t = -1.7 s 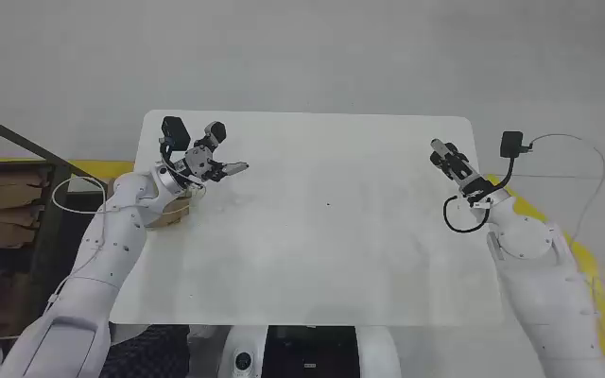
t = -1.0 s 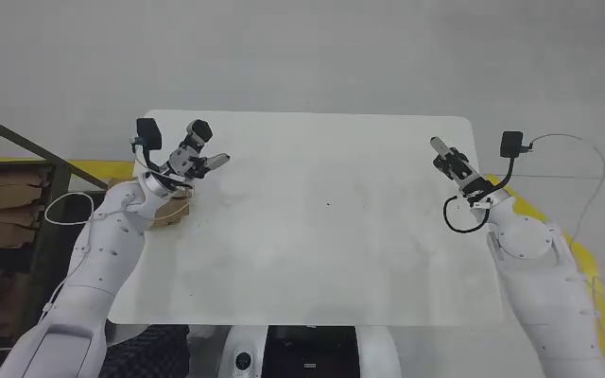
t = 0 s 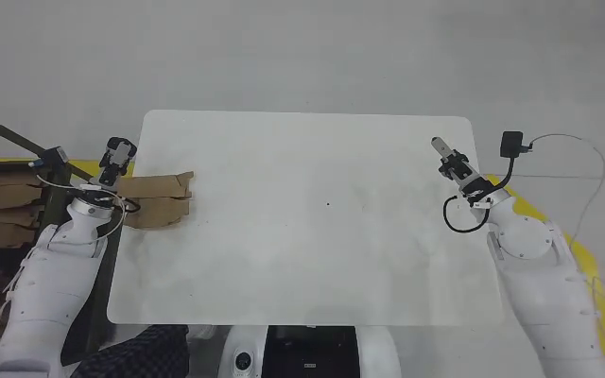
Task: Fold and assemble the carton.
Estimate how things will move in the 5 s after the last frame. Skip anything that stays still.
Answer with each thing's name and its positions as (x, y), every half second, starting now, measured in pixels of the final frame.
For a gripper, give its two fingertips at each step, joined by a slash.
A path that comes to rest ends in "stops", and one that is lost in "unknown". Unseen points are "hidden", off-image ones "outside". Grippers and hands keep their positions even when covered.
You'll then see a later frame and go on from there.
brown cardboard carton: (154, 198) (154, 198) (154, 198) (154, 198) (154, 198) (155, 198) (158, 185) (171, 168) (192, 157) (236, 168) (275, 174)
robot's left gripper: (126, 140)/(127, 144) (126, 140)/(127, 144) (87, 167)/(86, 158) (93, 204)/(86, 185) (115, 204)/(110, 185) (121, 192)/(120, 188) (100, 174)/(100, 173) (96, 139)/(96, 139) (154, 133)/(154, 133) (209, 141)/(209, 141) (259, 134)/(259, 134)

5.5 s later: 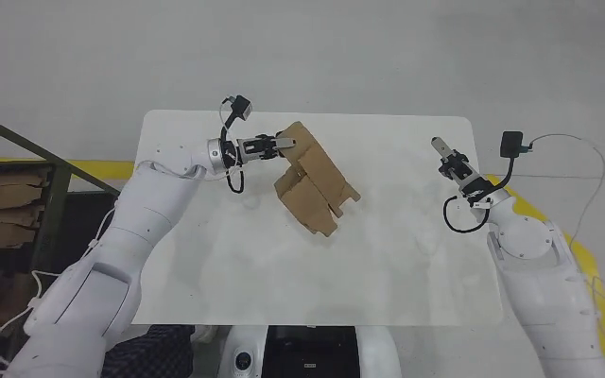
brown cardboard carton: (314, 180) (314, 180) (314, 180) (314, 180) (314, 180) (314, 180) (313, 181) (316, 183) (328, 182) (341, 170) (339, 170)
robot's right gripper: (434, 139)/(444, 157) (434, 139)/(444, 157) (434, 139)/(444, 157) (426, 149)/(422, 165) (380, 181)/(380, 187) (350, 187)/(353, 192) (342, 187)/(342, 188) (348, 193)/(348, 193) (370, 192)/(370, 192) (372, 191)/(372, 191) (367, 194)/(367, 194)

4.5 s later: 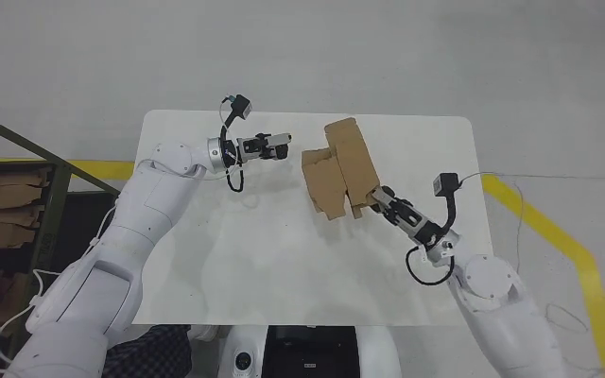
brown cardboard carton: (341, 170) (339, 170) (338, 170) (337, 170) (333, 174) (325, 194) (324, 219) (327, 231) (339, 219) (353, 201) (365, 186)
robot's left gripper: (286, 147)/(289, 137) (292, 152)/(296, 143) (303, 154)/(311, 145) (311, 148)/(311, 148) (311, 148)/(311, 148) (302, 161)/(302, 161) (314, 186)/(314, 186) (317, 194)/(317, 194) (318, 193)/(318, 193) (296, 158)/(295, 147) (298, 177)/(296, 158)
robot's right gripper: (372, 191)/(372, 191) (367, 194)/(367, 194) (364, 194)/(364, 194) (364, 194)/(364, 194) (363, 195)/(363, 196) (382, 196)/(381, 205) (365, 212)/(366, 206) (358, 210)/(358, 209) (354, 205)/(354, 205) (373, 190)/(373, 190) (398, 183)/(398, 183)

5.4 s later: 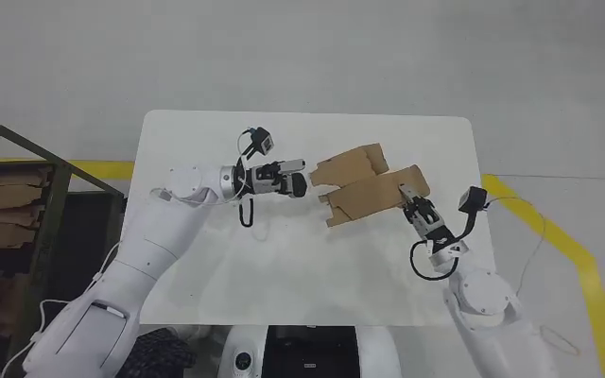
brown cardboard carton: (368, 183) (368, 184) (363, 186) (360, 186) (360, 185) (361, 184) (362, 183) (351, 184) (337, 186) (331, 195) (334, 212)
robot's left gripper: (306, 186)/(303, 163) (311, 190)/(309, 164) (313, 180)/(308, 153) (315, 175)/(310, 150) (315, 174)/(315, 150) (323, 172)/(325, 159) (323, 170)/(325, 165) (325, 170)/(325, 169) (321, 165)/(321, 165) (314, 179)/(314, 179) (318, 198)/(318, 198)
robot's right gripper: (401, 184)/(401, 184) (400, 185)/(400, 186) (395, 188)/(395, 188) (391, 187)/(391, 187) (393, 185)/(393, 185) (394, 185)/(394, 185) (395, 183)/(395, 184) (397, 182)/(396, 182) (412, 175)/(406, 191) (402, 185)/(394, 195) (388, 218)/(372, 210)

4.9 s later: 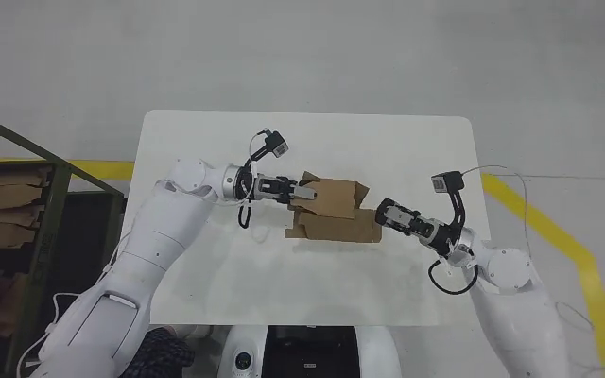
brown cardboard carton: (334, 210) (337, 219) (344, 221) (349, 225) (347, 225) (346, 223) (346, 222) (344, 221) (343, 222) (342, 222) (348, 217)
robot's left gripper: (317, 196)/(317, 196) (323, 205)/(323, 205) (328, 207)/(328, 207) (329, 206)/(329, 206) (326, 206)/(326, 206) (322, 203)/(319, 196) (319, 197)/(308, 188) (328, 197)/(319, 190) (335, 198)/(329, 195) (340, 200)/(337, 199) (332, 179)/(323, 175)
robot's right gripper: (388, 212)/(375, 207) (392, 223)/(369, 212) (381, 219)/(359, 214) (357, 217)/(348, 216) (348, 215)/(348, 215) (346, 212)/(346, 212) (345, 208)/(345, 208) (342, 209)/(342, 209) (339, 208)/(339, 208) (338, 207)/(338, 207) (347, 202)/(347, 202)

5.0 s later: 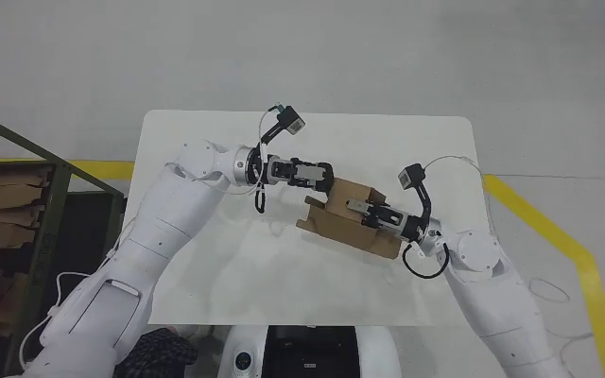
brown cardboard carton: (348, 217) (360, 213) (354, 217) (343, 223) (334, 227) (330, 228) (344, 205) (350, 194) (352, 188) (355, 183) (359, 185)
robot's left gripper: (332, 179)/(323, 175) (317, 179)/(310, 173) (317, 185)/(312, 175) (316, 181)/(312, 168) (319, 180)/(314, 166) (323, 182)/(319, 167) (315, 177)/(309, 161) (315, 183)/(310, 166) (322, 191)/(319, 174) (321, 187)/(318, 169) (318, 185)/(314, 167)
robot's right gripper: (347, 202)/(347, 202) (362, 197)/(362, 197) (349, 207)/(349, 207) (338, 214)/(338, 214) (328, 218)/(328, 218) (323, 215)/(323, 215) (343, 193)/(342, 193) (349, 182)/(349, 183) (347, 170)/(347, 170) (333, 185)/(333, 185) (341, 179)/(341, 179)

